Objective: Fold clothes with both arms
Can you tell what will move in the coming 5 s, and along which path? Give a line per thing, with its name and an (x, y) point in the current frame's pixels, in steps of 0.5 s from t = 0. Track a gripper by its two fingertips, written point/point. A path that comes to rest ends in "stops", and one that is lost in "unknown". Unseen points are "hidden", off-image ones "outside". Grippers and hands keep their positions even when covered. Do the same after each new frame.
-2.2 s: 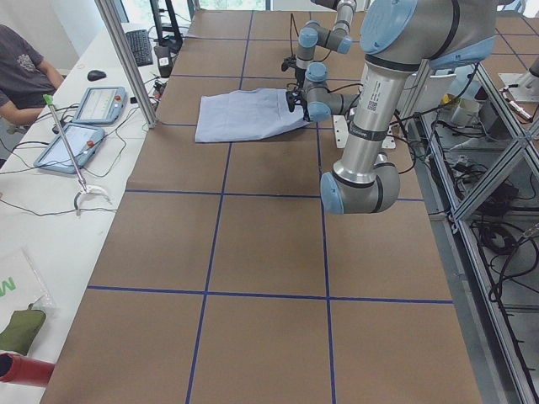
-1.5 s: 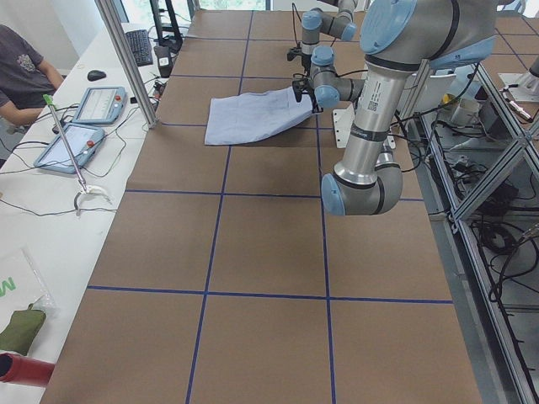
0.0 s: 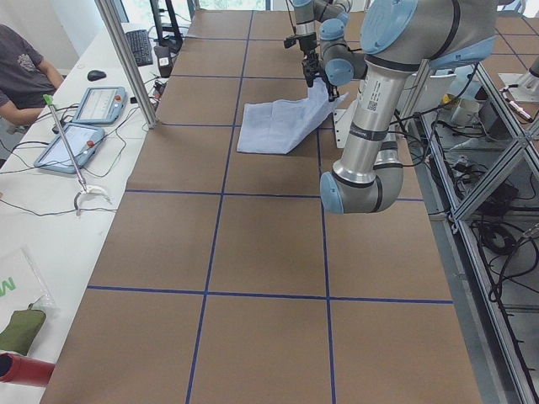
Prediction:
light blue shirt: (284, 123) (280, 124) (277, 126) (273, 127) (270, 129) stops
robot's left gripper: (333, 101)/(333, 101) (310, 106)/(310, 106) (287, 112)/(287, 112) (272, 120)/(272, 120) (263, 127)/(263, 127) (254, 131)/(254, 131) (252, 134)/(252, 134) (250, 138)/(250, 132) (239, 143)/(237, 126) (231, 144)/(230, 127) (230, 146)/(229, 129)
robot's right gripper: (316, 79)/(316, 79) (297, 80)/(297, 80) (283, 87)/(283, 87) (271, 90)/(272, 89) (262, 96)/(262, 96) (257, 101)/(257, 101) (254, 104)/(254, 103) (249, 104)/(254, 100) (247, 101)/(255, 94) (264, 117)/(269, 108) (276, 113)/(277, 103)

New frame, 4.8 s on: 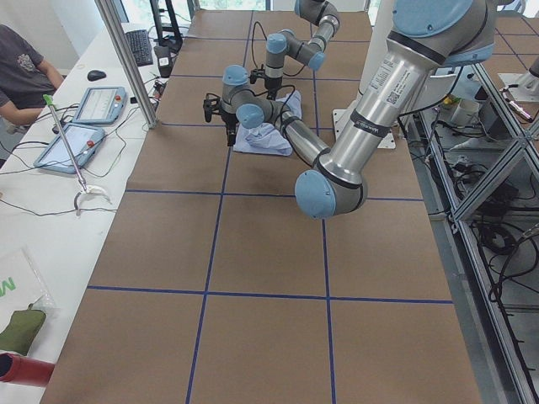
robot's right gripper: (269, 116)/(272, 106) (288, 116)/(288, 105) (296, 129)/(296, 116) (291, 133)/(292, 120) (290, 134)/(291, 121) (285, 131)/(286, 119) (273, 124)/(274, 111) (266, 119)/(266, 106) (256, 112)/(255, 102) (250, 112)/(249, 103) (266, 113)/(264, 104)

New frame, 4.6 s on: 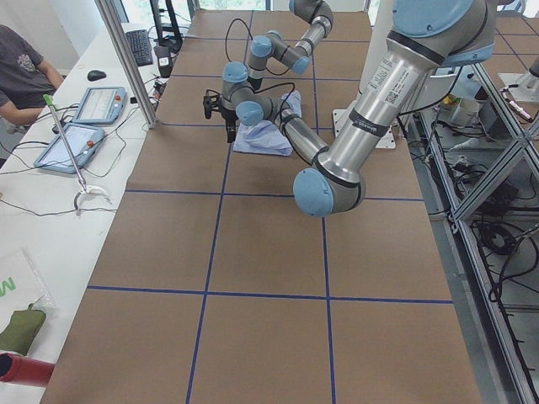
robot's right gripper: (253, 113)/(252, 103) (272, 112)/(269, 104) (284, 108)/(279, 102) (287, 110)/(281, 104) (290, 112)/(285, 107) (286, 109)/(286, 109) (273, 101)/(273, 101) (258, 98)/(258, 97) (249, 102)/(249, 101) (244, 99)/(242, 94) (234, 75)/(230, 65)

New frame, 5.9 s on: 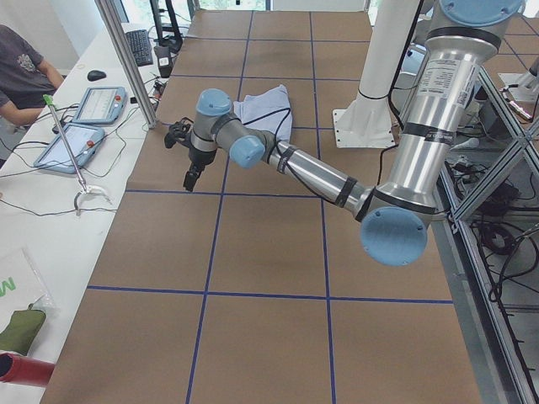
robot's left gripper: (191, 186)/(202, 167) (188, 224)/(201, 202) (192, 239)/(204, 215) (212, 276)/(221, 249) (221, 305)/(231, 276) (230, 306)/(238, 277) (236, 300)/(243, 270) stops
robot's right gripper: (238, 6)/outside outside outside outside (274, 4)/outside (274, 6)/(275, 0) (274, 8)/(275, 2) (273, 8)/(274, 2) stops

